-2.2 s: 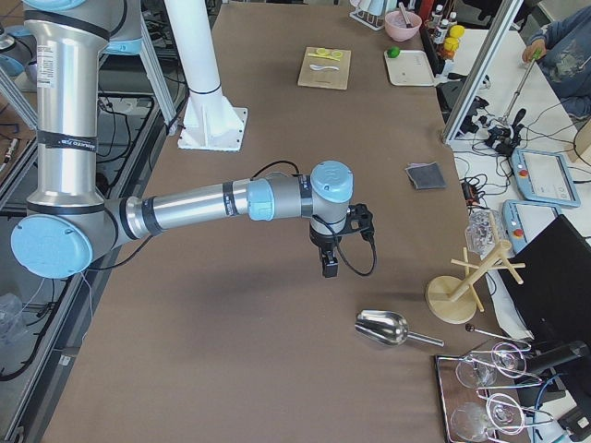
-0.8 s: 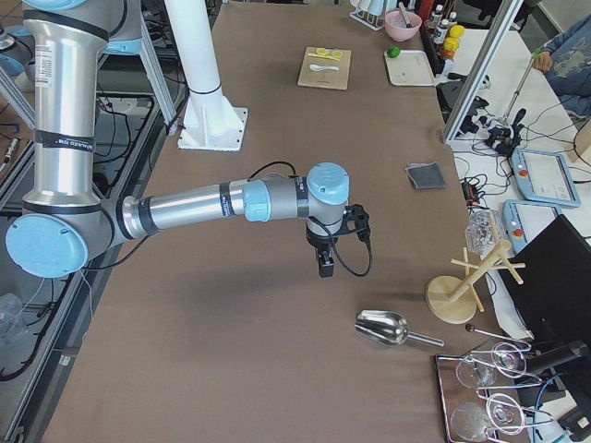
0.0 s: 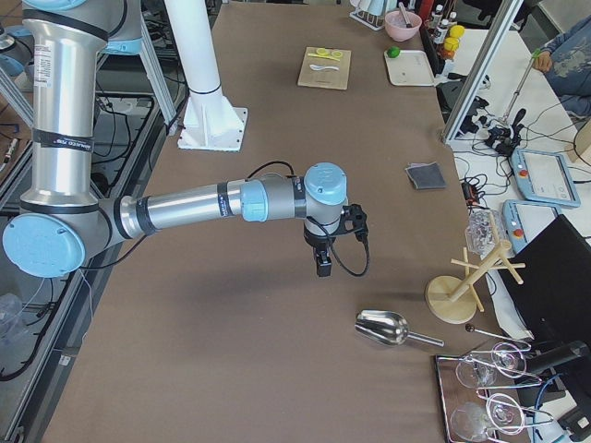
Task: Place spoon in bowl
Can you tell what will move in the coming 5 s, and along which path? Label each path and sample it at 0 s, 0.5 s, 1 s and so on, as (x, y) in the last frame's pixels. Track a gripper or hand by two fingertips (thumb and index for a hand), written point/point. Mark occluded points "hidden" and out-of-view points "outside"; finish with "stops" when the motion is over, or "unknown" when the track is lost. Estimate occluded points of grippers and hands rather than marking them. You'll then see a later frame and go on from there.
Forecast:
pale green bowl: hidden hidden hidden (328, 206) (328, 206) (328, 206) (328, 206) (329, 192) (330, 167) (332, 142) (324, 127)
human hand: (537, 61)/(535, 67) (537, 61)/(535, 67) (537, 61)/(535, 67) (542, 56)/(539, 62) (556, 39)/(553, 45) (571, 23)/(567, 29) (576, 17)/(573, 22) stops
robot's left gripper: outside/(338, 5) outside/(335, 5) (340, 2)/(337, 8) (346, 25)/(344, 32) (347, 49)/(345, 57) (342, 55)/(342, 64) (341, 56)/(340, 64) (338, 58)/(339, 66) (331, 60)/(332, 68) (328, 65)/(329, 71) (329, 67)/(329, 69)
robot's right gripper: (314, 242)/(321, 272) (313, 242)/(318, 272) (316, 230)/(323, 259) (323, 205)/(328, 233) (331, 197)/(335, 222) (330, 201)/(333, 222) (328, 206)/(331, 225) (328, 215)/(328, 218) (337, 190)/(337, 191) (334, 148)/(334, 149) (321, 134)/(321, 135)

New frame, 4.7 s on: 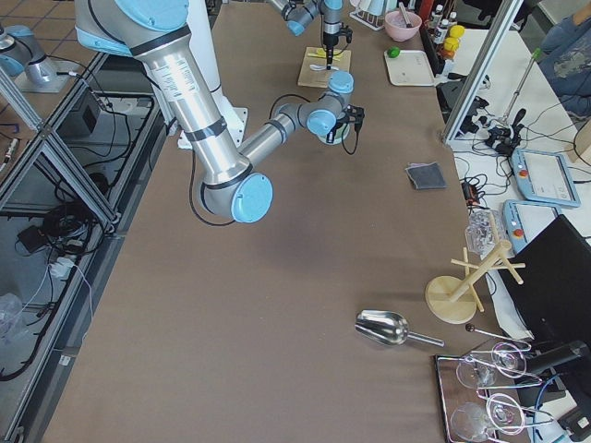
white spoon: (324, 67) (328, 68) (325, 87) (321, 107) (322, 113) (324, 119) stops
pale green bowl: (332, 131) (318, 123) stops
robot's left gripper: (328, 66)/(328, 71) (332, 69)/(332, 70) (330, 89)/(330, 90) (329, 106)/(329, 107) (336, 91)/(335, 96) (354, 51)/(350, 59) (355, 18)/(350, 26) (344, 6)/(342, 14) outside/(340, 4) stops
robot's right gripper: (328, 141)/(328, 141) (316, 132)/(316, 132) (313, 129)/(313, 134) (328, 141)/(327, 161) (345, 168)/(345, 193) (363, 226)/(367, 253) (366, 266)/(376, 295) (361, 279)/(372, 310) (358, 279)/(368, 310) (358, 277)/(368, 307) (353, 280)/(362, 311)

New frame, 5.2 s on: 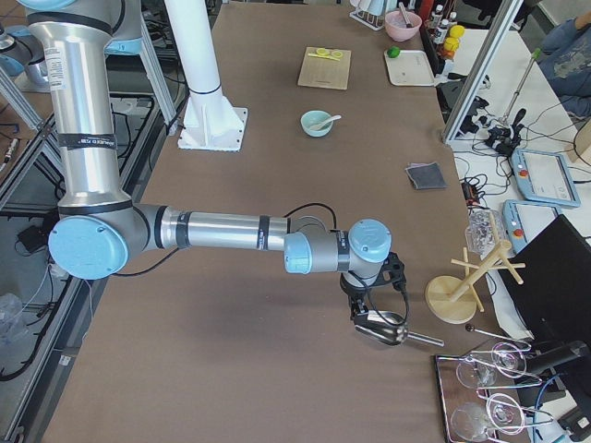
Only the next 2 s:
human hand: (580, 23)/(575, 28) (581, 23)/(577, 28) (582, 23)/(579, 28) (579, 22)/(575, 28) (543, 51)/(540, 57)
robot's right gripper: (342, 287)/(350, 318) (333, 286)/(342, 318) (341, 275)/(350, 305) (346, 270)/(354, 301) (349, 271)/(358, 301)

